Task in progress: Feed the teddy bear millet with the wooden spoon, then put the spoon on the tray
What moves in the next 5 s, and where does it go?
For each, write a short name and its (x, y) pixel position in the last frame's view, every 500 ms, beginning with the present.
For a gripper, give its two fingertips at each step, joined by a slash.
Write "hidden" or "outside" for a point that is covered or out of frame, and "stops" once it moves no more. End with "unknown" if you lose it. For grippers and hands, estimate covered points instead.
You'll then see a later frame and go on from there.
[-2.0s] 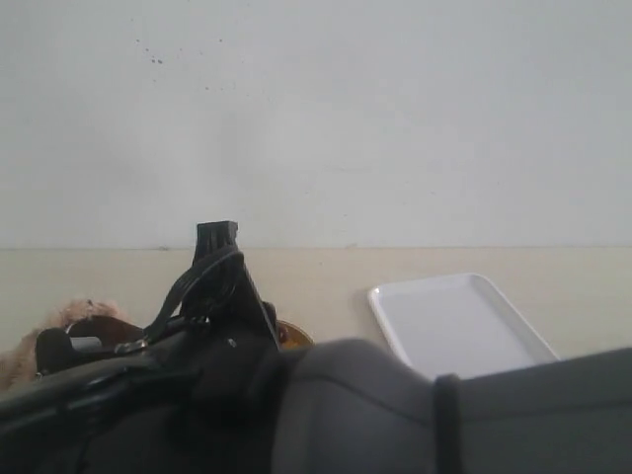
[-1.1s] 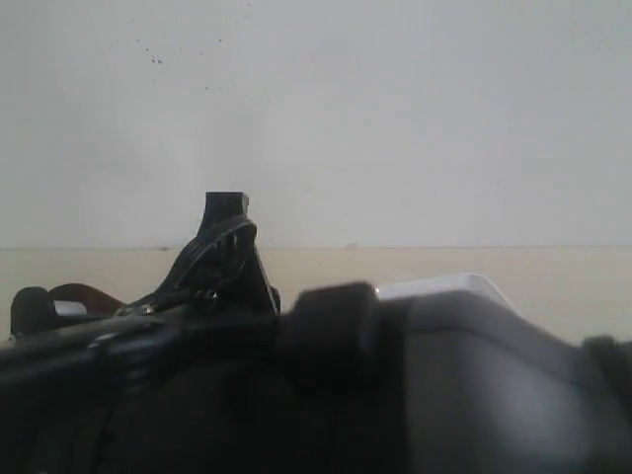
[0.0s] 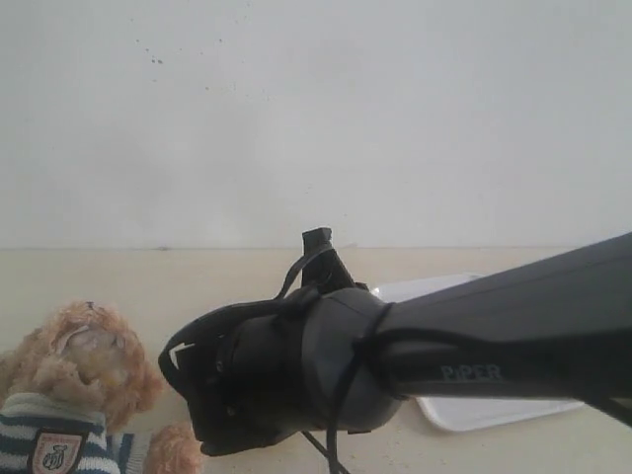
wooden spoon: hidden hidden hidden hidden hidden hidden (294, 371) (290, 375) (297, 375) (308, 373) (315, 366)
right gripper: (352, 333)/(354, 320) (362, 334)/(364, 321) (362, 338)/(365, 325) (354, 355)/(358, 342) (346, 365)/(350, 353) (339, 385)/(343, 373) (338, 390)/(343, 378) (334, 397)/(340, 384) (343, 400)/(350, 388) (357, 403)/(366, 391) (367, 400)/(376, 389)

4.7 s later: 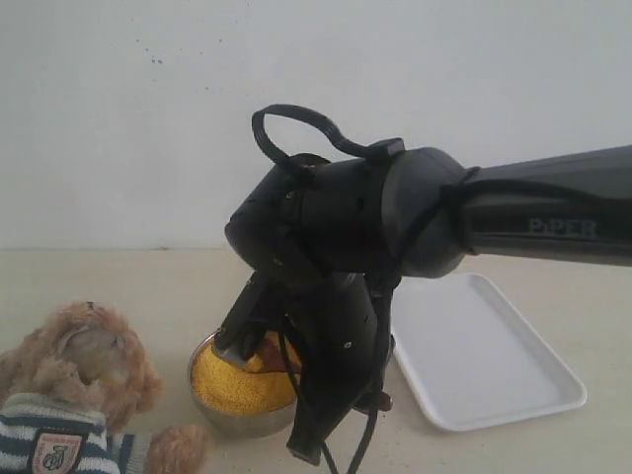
wooden spoon: (313, 372) (317, 362) (320, 352) (293, 359) (259, 370) (219, 395) (193, 375) (180, 377) hidden hidden hidden
right gripper: (363, 404)/(372, 392) (370, 398)/(379, 386) (376, 391)/(386, 380) (355, 400)/(364, 389) (326, 413)/(336, 401) (297, 436)/(306, 422) (276, 413)/(284, 397) (263, 405)/(269, 388) (249, 394)/(253, 377) (239, 374)/(241, 356) (237, 360)/(238, 342)

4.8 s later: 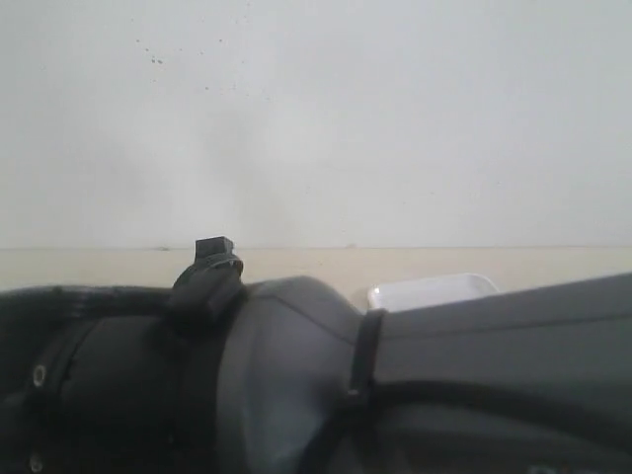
wooden spoon: hidden hidden (148, 330) (149, 318) (151, 302) hidden (470, 295) (452, 326) (440, 345) stops
right gripper: (237, 364)/(238, 347) (236, 352)/(237, 335) (235, 341)/(236, 323) (238, 325)/(238, 307) (259, 312)/(260, 295) (365, 325)/(374, 313) (498, 361)/(512, 357) (473, 382)/(486, 378) (454, 391)/(472, 386) (446, 382)/(476, 376) (466, 371)/(495, 365)

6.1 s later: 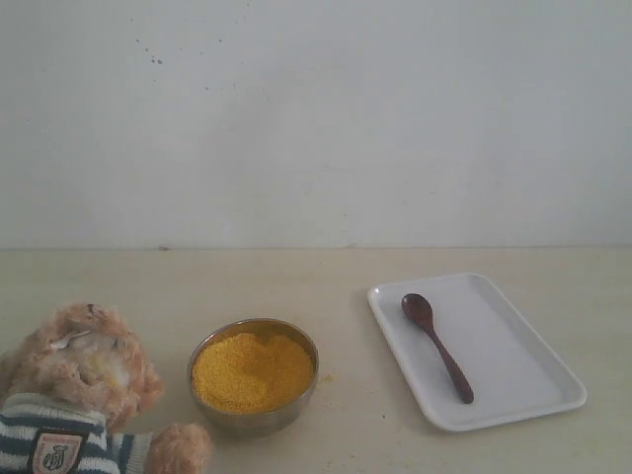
teddy bear in striped sweater: (84, 405) (84, 405) (84, 405) (85, 403) (87, 400) (74, 386) (62, 395) (60, 409) (51, 407) (43, 403) (41, 403)
left gripper: outside outside outside outside outside (3, 423)/(20, 397) (12, 439)/(28, 414) (16, 447)/(32, 423) outside outside outside

